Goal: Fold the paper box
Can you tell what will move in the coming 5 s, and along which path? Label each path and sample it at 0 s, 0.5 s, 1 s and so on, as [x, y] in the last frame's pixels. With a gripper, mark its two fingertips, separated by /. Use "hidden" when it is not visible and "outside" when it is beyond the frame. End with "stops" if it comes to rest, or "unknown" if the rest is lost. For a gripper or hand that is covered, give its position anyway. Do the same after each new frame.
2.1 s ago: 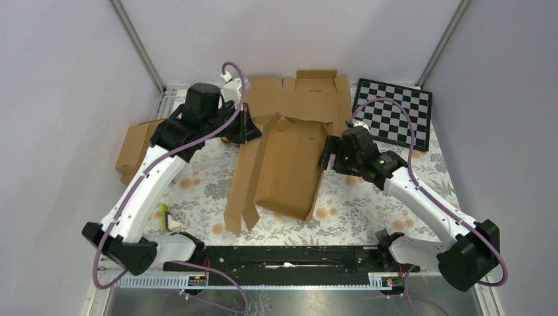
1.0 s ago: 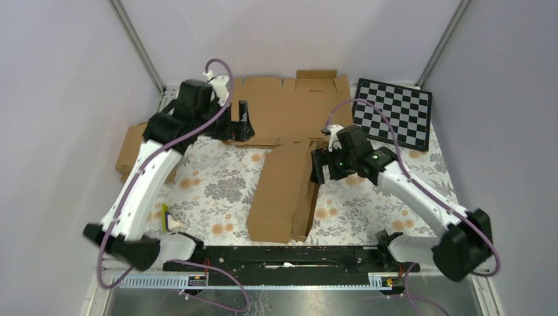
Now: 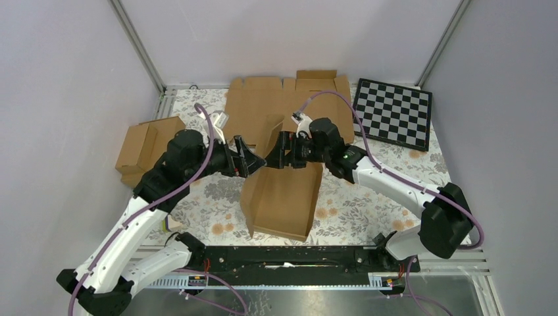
brown cardboard box with hinged lid: [282, 185] [282, 186] [290, 192] [295, 190] [297, 186] [299, 184] [296, 179] [289, 177] stops
robot's left gripper: [248, 158]/[266, 160] [258, 162]/[258, 162] [274, 163]/[274, 163] [279, 154]/[279, 154] [280, 148]/[280, 148] [281, 145]/[281, 145] [279, 135]/[279, 135] [272, 125]/[276, 124] [270, 130]/[275, 129] [247, 94]/[267, 91] [215, 145]/[236, 135]
robot's right gripper: [263, 163]/[279, 162] [284, 163]/[304, 158] [314, 168]/[337, 160] [328, 183]/[345, 178] [336, 184]/[350, 182] [342, 182]/[357, 181] [349, 181]/[349, 181] [345, 186]/[345, 186] stops

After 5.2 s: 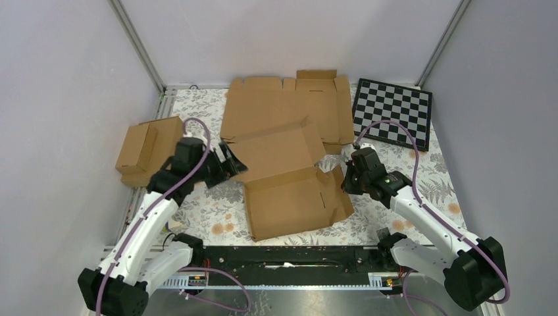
robot's left gripper: [229, 176]/[246, 167] [243, 197]/[255, 191] [246, 196]/[247, 195] stops
robot's right gripper: [343, 186]/[343, 186] [342, 185]/[342, 185] [340, 183]/[340, 183] [326, 183]/[329, 183] [314, 188]/[324, 188] [315, 192]/[319, 192] [320, 193]/[325, 192] [311, 190]/[324, 187] [344, 165]/[363, 170] [349, 179]/[364, 190] [330, 186]/[338, 194]

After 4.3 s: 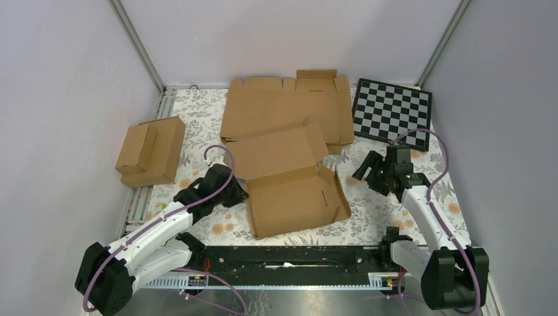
robot's left gripper: [247, 196]/[247, 195] [248, 197]/[249, 197] [251, 195]/[252, 195] [251, 195]/[252, 195] [251, 195]/[252, 194] [250, 195]/[251, 195] [248, 196]/[249, 195] [248, 195]/[248, 195] [236, 197]/[251, 192] [219, 173]/[240, 162] [216, 149]/[232, 137]
robot's right gripper: [353, 175]/[369, 185] [332, 187]/[342, 197] [323, 191]/[330, 195] [320, 197]/[332, 200] [328, 200]/[336, 199] [330, 197]/[330, 197] [328, 195]/[338, 193] [325, 190]/[331, 189] [325, 188]/[331, 186] [317, 169]/[340, 167] [306, 116]/[327, 116]

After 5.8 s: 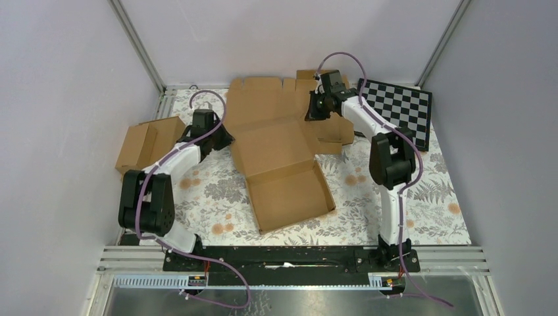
brown cardboard box with hinged lid: [280, 168] [277, 164] [280, 174] [281, 175] [283, 170] [289, 167] [293, 168] [284, 158] [277, 167] [275, 179] [275, 190]
robot's left gripper: [233, 139]/[234, 139] [235, 129]/[235, 129] [241, 141]/[241, 141] [243, 144]/[243, 144] [243, 145]/[244, 145] [228, 135]/[254, 139] [237, 136]/[258, 143] [246, 138]/[248, 138] [241, 149]/[241, 149] [240, 164]/[242, 164] [239, 168]/[241, 168]
robot's right gripper: [307, 119]/[307, 119] [308, 120]/[322, 120] [321, 123]/[344, 123] [328, 150]/[341, 148] [329, 153]/[329, 153] [339, 143]/[339, 143] [339, 144]/[339, 144] [331, 139]/[331, 139] [319, 147]/[319, 147] [317, 163]/[321, 163] [307, 177]/[329, 167]

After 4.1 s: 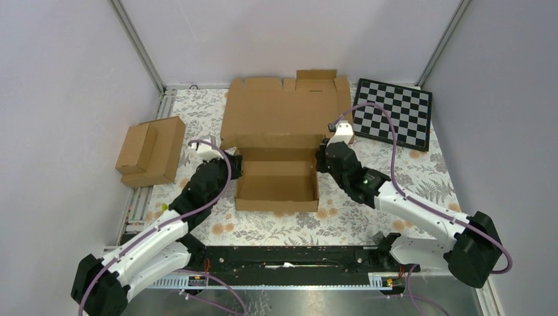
brown cardboard box with hinged lid: [276, 171] [274, 182] [276, 193] [280, 199] [285, 196] [291, 196] [292, 200] stops
robot's left gripper: [240, 155]/[240, 155] [239, 166]/[242, 166] [240, 168]/[242, 169] [245, 173]/[247, 173] [231, 176]/[253, 178] [215, 171]/[240, 169] [235, 183]/[258, 182] [234, 187]/[252, 183] [242, 200]/[253, 197] [249, 206]/[255, 204] [257, 202]/[262, 200]
robot's right gripper: [318, 153]/[318, 153] [312, 166]/[327, 164] [307, 181]/[328, 167] [282, 183]/[294, 164] [290, 208]/[298, 192] [287, 223]/[298, 207] [289, 228]/[302, 214] [294, 188]/[315, 176] [302, 175]/[324, 171] [302, 189]/[322, 185] [300, 193]/[320, 188]

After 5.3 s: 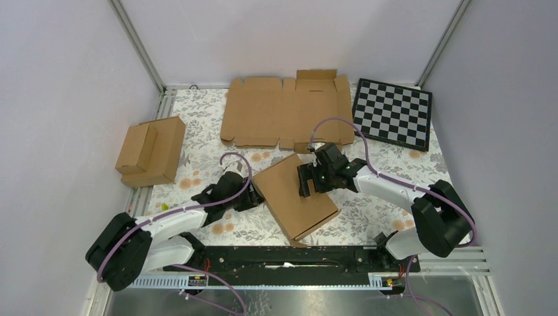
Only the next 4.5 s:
robot's left gripper: [254, 202]/[262, 199] [239, 198]/[255, 194] [236, 171]/[256, 169] [264, 167]/[276, 165] [246, 180]/[256, 177] [256, 208]/[268, 205] [254, 187]/[270, 186] [260, 169]/[278, 171] [243, 181]/[259, 179] [246, 195]/[258, 190]
robot's right gripper: [301, 193]/[322, 187] [306, 192]/[327, 185] [322, 189]/[346, 188] [328, 210]/[346, 217] [312, 193]/[326, 195] [292, 145]/[314, 144] [323, 173]/[347, 171] [329, 190]/[352, 193] [317, 172]/[338, 173] [309, 167]/[325, 168]

